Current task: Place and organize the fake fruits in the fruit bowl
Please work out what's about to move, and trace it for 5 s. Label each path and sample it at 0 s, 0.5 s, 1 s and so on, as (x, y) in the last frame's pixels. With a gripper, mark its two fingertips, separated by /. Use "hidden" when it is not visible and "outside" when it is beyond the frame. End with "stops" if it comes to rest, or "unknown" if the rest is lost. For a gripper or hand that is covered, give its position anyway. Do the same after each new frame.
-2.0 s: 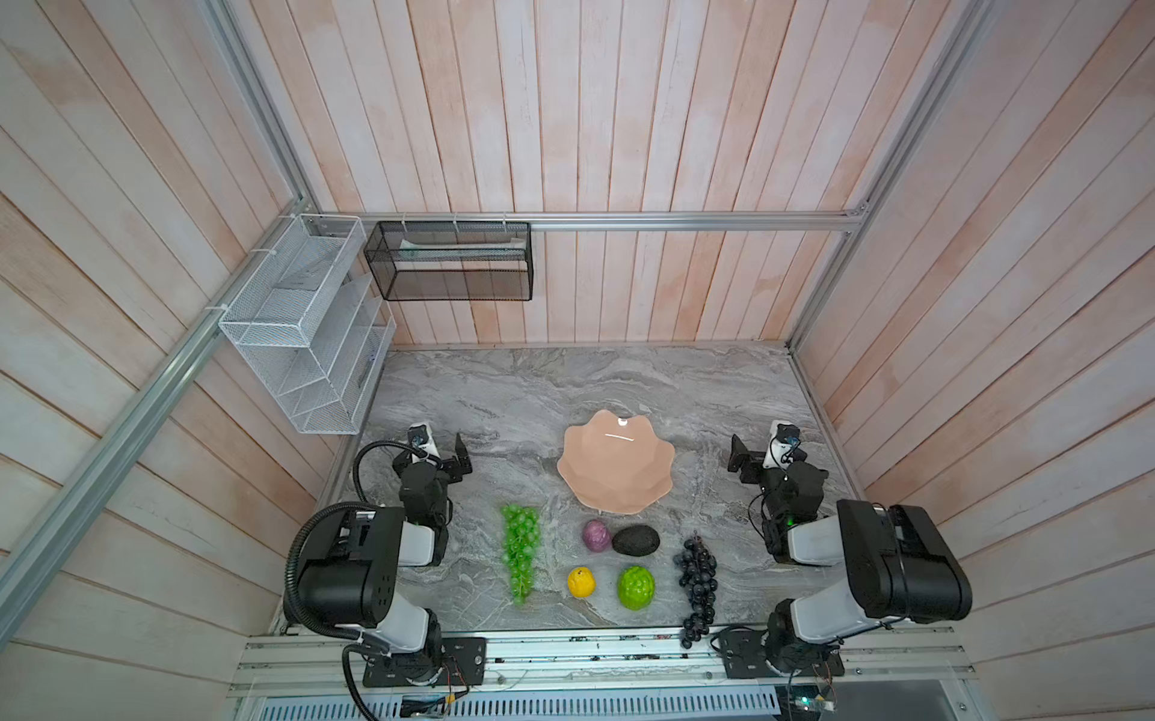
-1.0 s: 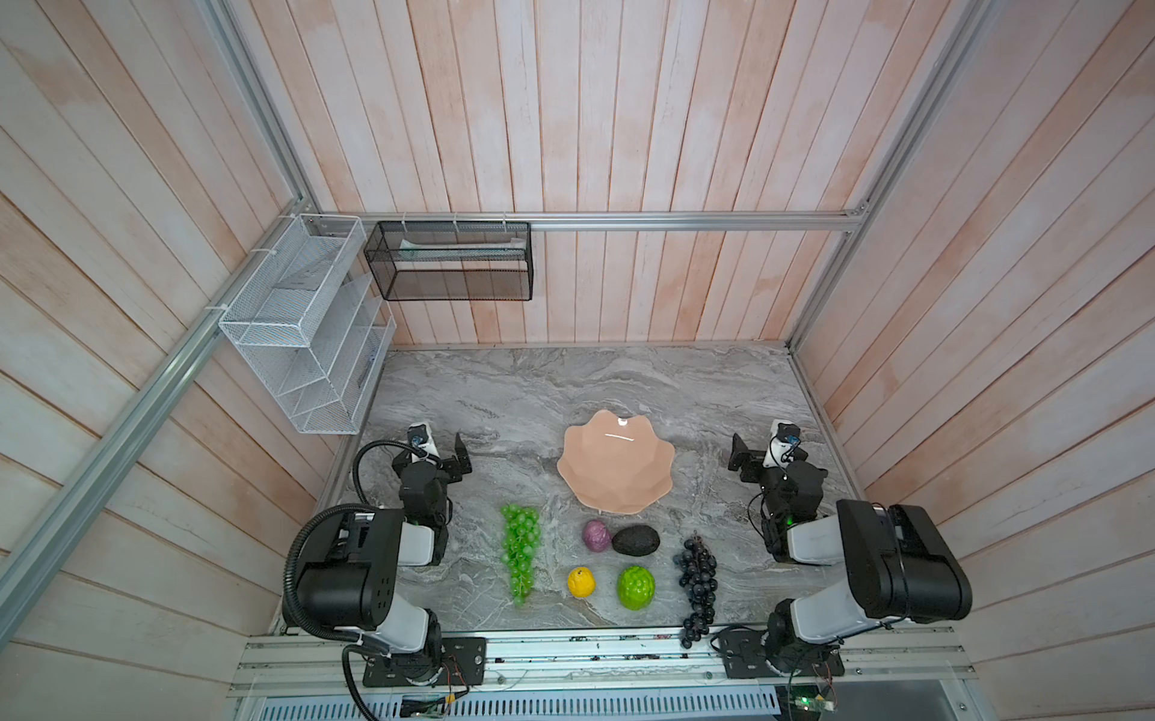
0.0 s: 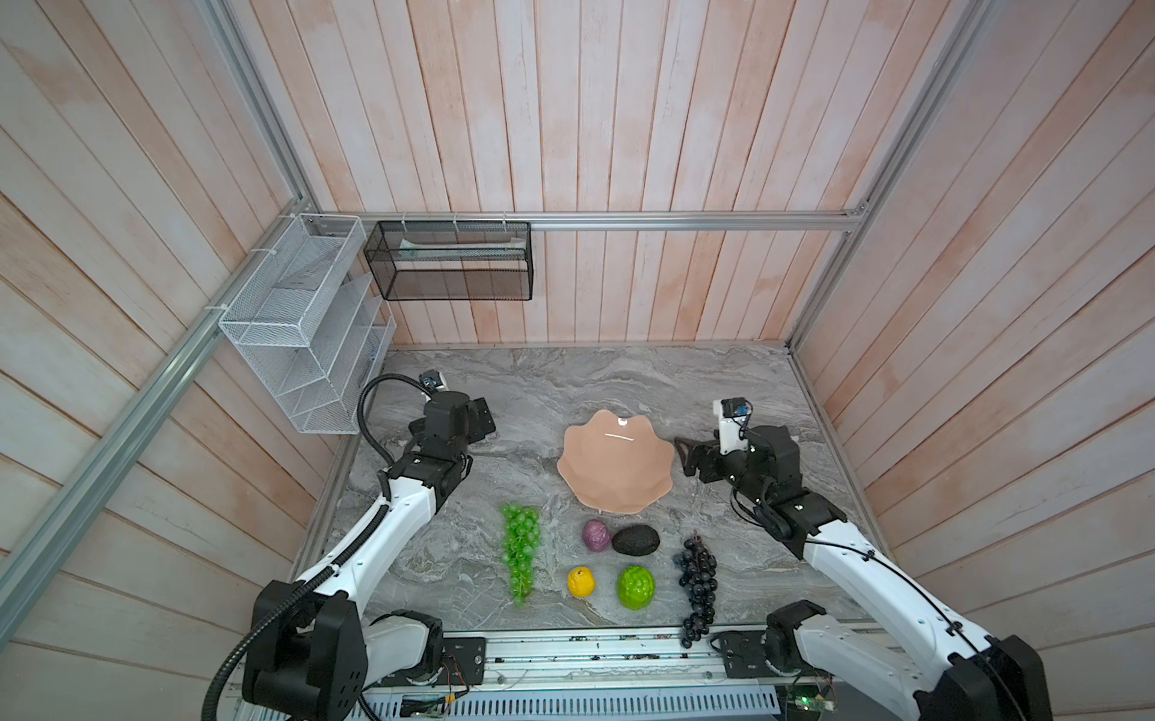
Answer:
dark avocado: (635, 539) (635, 539) (635, 539) (635, 539) (637, 539) (643, 536) (646, 522) (634, 451) (622, 430) (620, 439) (619, 450)
robot's left gripper: (433, 419)/(478, 403) (439, 423)/(483, 405) (440, 422)/(483, 403) (439, 429)/(481, 408) (438, 431)/(479, 409) (438, 431)/(479, 410) (439, 413)/(480, 391) (442, 422)/(484, 401) (451, 432)/(493, 415) (452, 437)/(493, 420) (456, 451)/(499, 436)
robot's right gripper: (676, 440)/(712, 434) (620, 523)/(648, 502) (619, 543)/(647, 520) (616, 549)/(642, 527) (623, 543)/(641, 530) (631, 543)/(648, 532) (637, 535)/(655, 524) (622, 440)/(640, 436) (608, 431)/(625, 427) (607, 439)/(623, 435) (603, 444)/(627, 437)

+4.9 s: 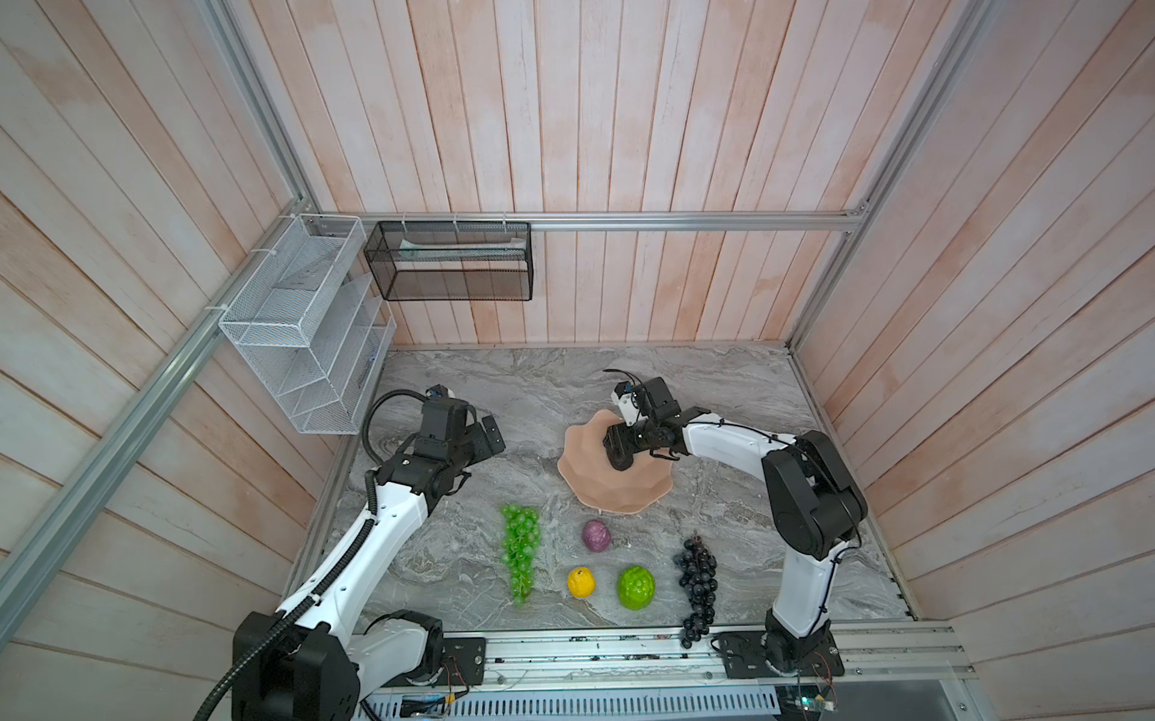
purple round fruit: (596, 535) (596, 535) (596, 535) (596, 535) (596, 535) hidden hidden hidden hidden (601, 456) (601, 456)
robot's left gripper: (454, 446)/(496, 429) (499, 462)/(542, 457) (577, 507)/(617, 522) (580, 524)/(614, 540) (585, 531)/(610, 543) (579, 537)/(602, 547) (577, 469)/(600, 472) (585, 452)/(605, 456) (587, 449)/(612, 452) (587, 437)/(617, 440) (553, 440)/(591, 441)
robot's right gripper: (604, 443)/(625, 437) (603, 436)/(628, 428) (640, 445)/(668, 439) (656, 440)/(684, 437) (650, 444)/(677, 441) (650, 442)/(677, 439) (649, 430)/(675, 426) (648, 430)/(674, 426) (647, 432)/(673, 427) (649, 437)/(676, 432) (630, 516)/(661, 506)

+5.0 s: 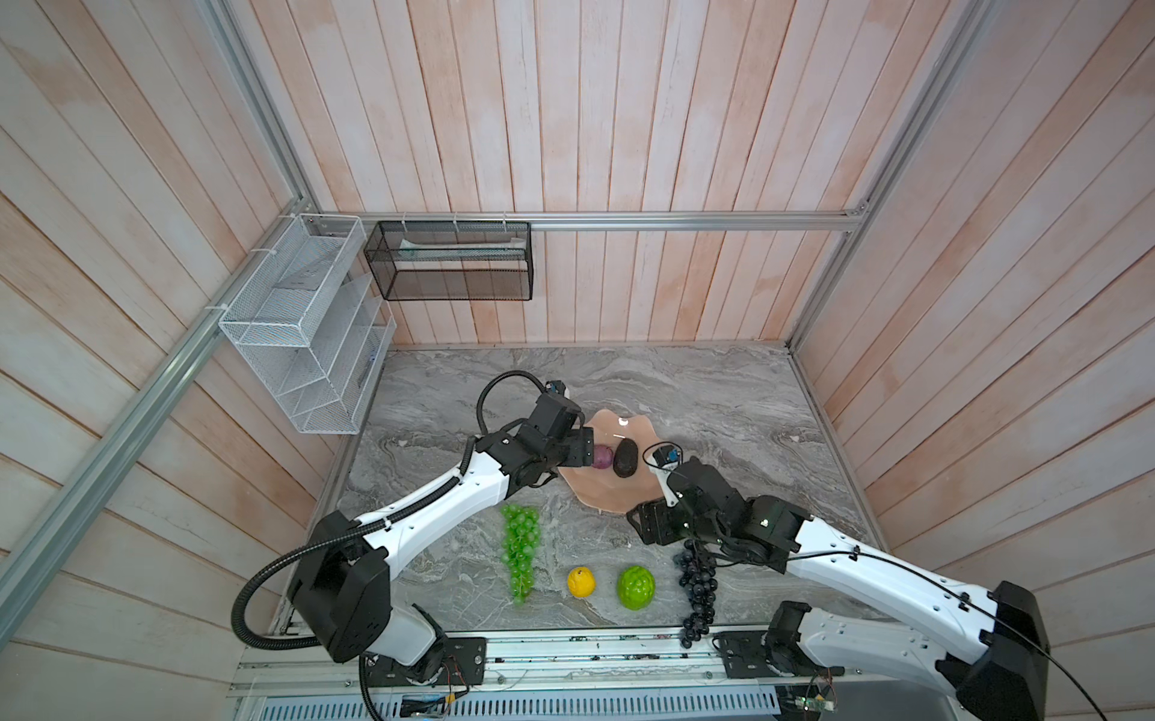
bumpy green round fruit: (635, 586) (635, 586) (636, 551) (637, 507) (632, 483) (625, 484) stops
robot's left gripper: (553, 440)/(591, 441) (535, 430)/(574, 428) (526, 435)/(565, 433) (517, 443)/(556, 438) (509, 441)/(547, 432) (498, 440)/(536, 429) (498, 445)/(536, 435) (514, 472)/(553, 464) (566, 557)/(606, 567) (564, 575)/(597, 585) (569, 579)/(595, 587)
robot's right gripper: (630, 516)/(661, 506) (621, 587)/(657, 577) (616, 586)/(645, 577) (619, 558)/(647, 550) (614, 478)/(640, 471) (605, 483)/(629, 473) (607, 483)/(633, 471) (607, 471)/(637, 455) (617, 451)/(650, 438) stops

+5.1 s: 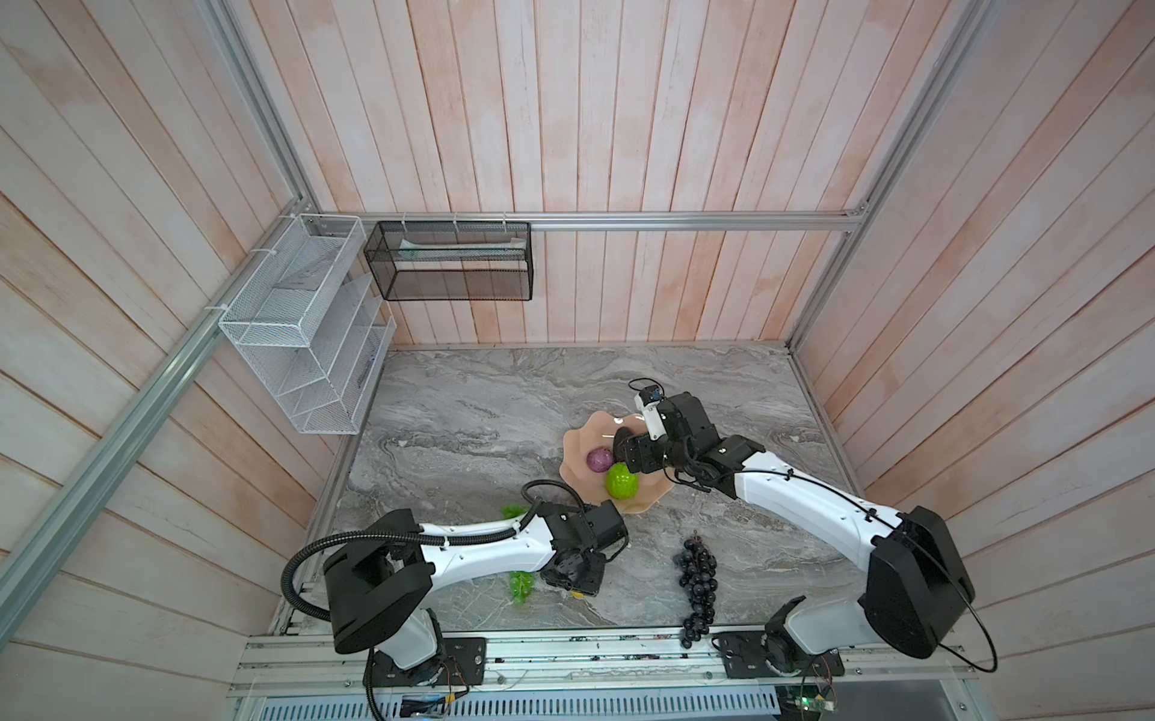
yellow lemon: (581, 582) hidden hidden hidden (591, 466) stops
black grape bunch: (697, 588) (697, 588) (697, 588) (697, 588) (697, 588) (697, 588) (697, 588) (697, 588) (697, 588) (697, 588) (694, 564)
robot's left gripper: (571, 580)/(593, 586) (567, 562)/(589, 566) (576, 469)/(596, 470) (584, 465)/(603, 467) (584, 468)/(608, 469) (581, 460)/(610, 462) (559, 459)/(591, 461) (549, 468)/(581, 468) stops
robot's right gripper: (620, 448)/(652, 438) (620, 446)/(651, 436) (624, 442)/(656, 432) (639, 449)/(671, 441) (644, 451)/(676, 443) (650, 455)/(683, 448) (672, 495)/(702, 497) (682, 517)/(710, 523) (683, 530)/(699, 533) (688, 534)/(694, 535) (693, 527)/(693, 527)

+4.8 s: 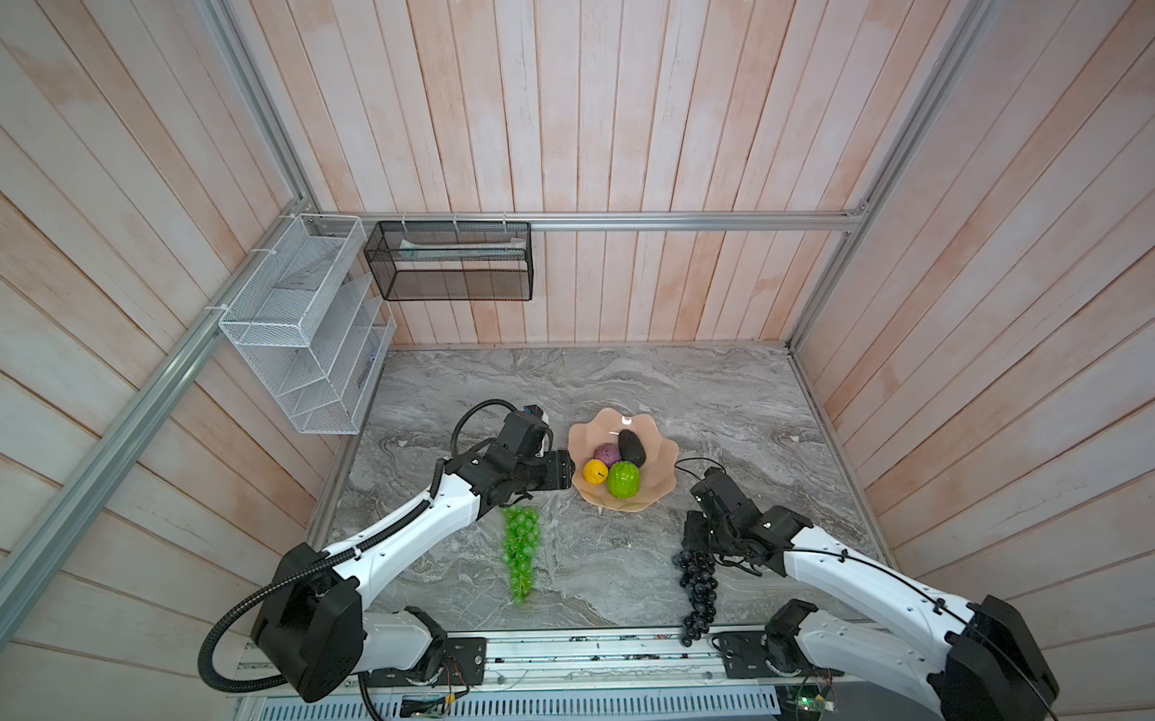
yellow lemon: (596, 472) (596, 472) (596, 472) (595, 472) (594, 470) (594, 470) (594, 470) (587, 460) (585, 457) stops
black grape bunch: (697, 588) (690, 528) (676, 473) (638, 449) (615, 460) (611, 472) (624, 476) (641, 474) stops
robot's left gripper: (542, 470)/(574, 468) (541, 470)/(573, 467) (541, 464)/(573, 460) (542, 455)/(572, 451) (536, 453)/(567, 447) (534, 456)/(565, 451) (533, 457)/(564, 451) (534, 457)/(566, 451) (538, 451)/(570, 446) (532, 462)/(564, 457) (509, 490)/(535, 486)
robot's right gripper: (692, 531)/(692, 531) (692, 505)/(693, 505) (691, 442)/(692, 442) (642, 420)/(642, 419) (606, 430)/(607, 430) (606, 449)/(606, 448) (633, 444)/(633, 444) (653, 440)/(653, 440) (658, 436)/(658, 436) (648, 435)/(659, 434) (650, 420)/(669, 417)

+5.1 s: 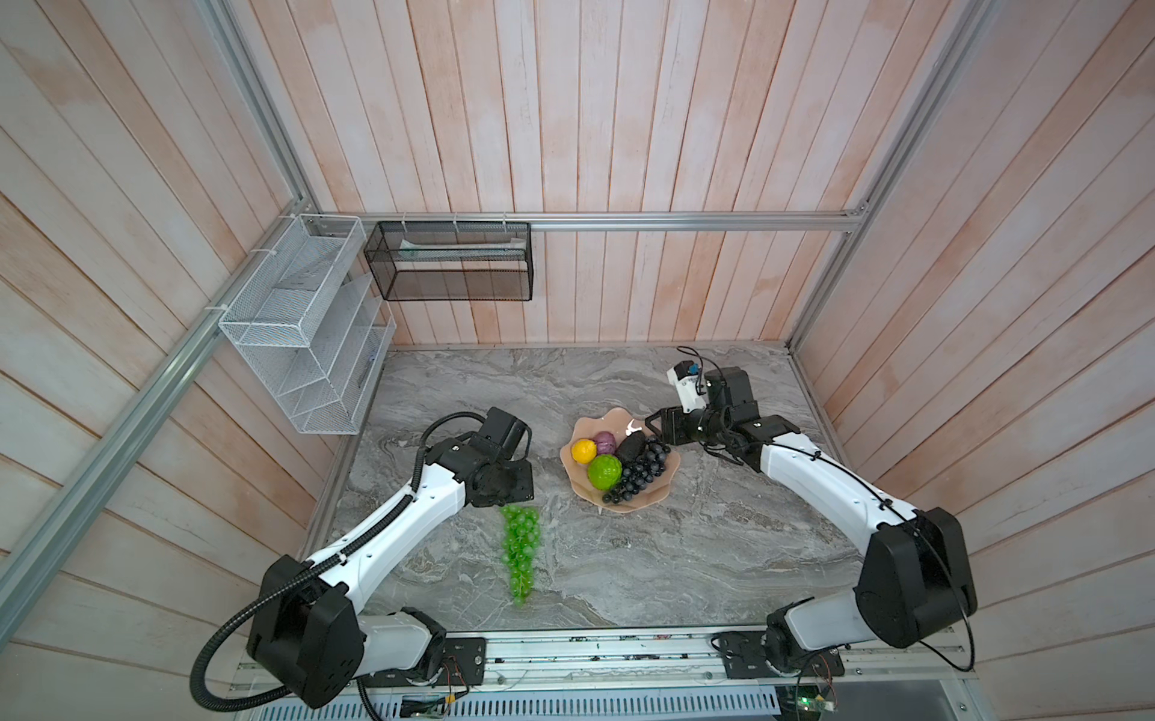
robot's left gripper: (507, 492)/(532, 489) (510, 501)/(532, 498) (526, 502)/(538, 501) (536, 496)/(536, 496) (496, 492)/(522, 484) (514, 507)/(533, 500) (527, 497)/(529, 496) (528, 484)/(529, 484) (532, 486)/(538, 484) (522, 484)/(540, 478) (531, 480)/(547, 475)
robot's right gripper: (646, 422)/(665, 418) (637, 424)/(656, 420) (636, 424)/(655, 420) (636, 422)/(654, 419) (633, 423)/(651, 419) (629, 426)/(647, 422) stops

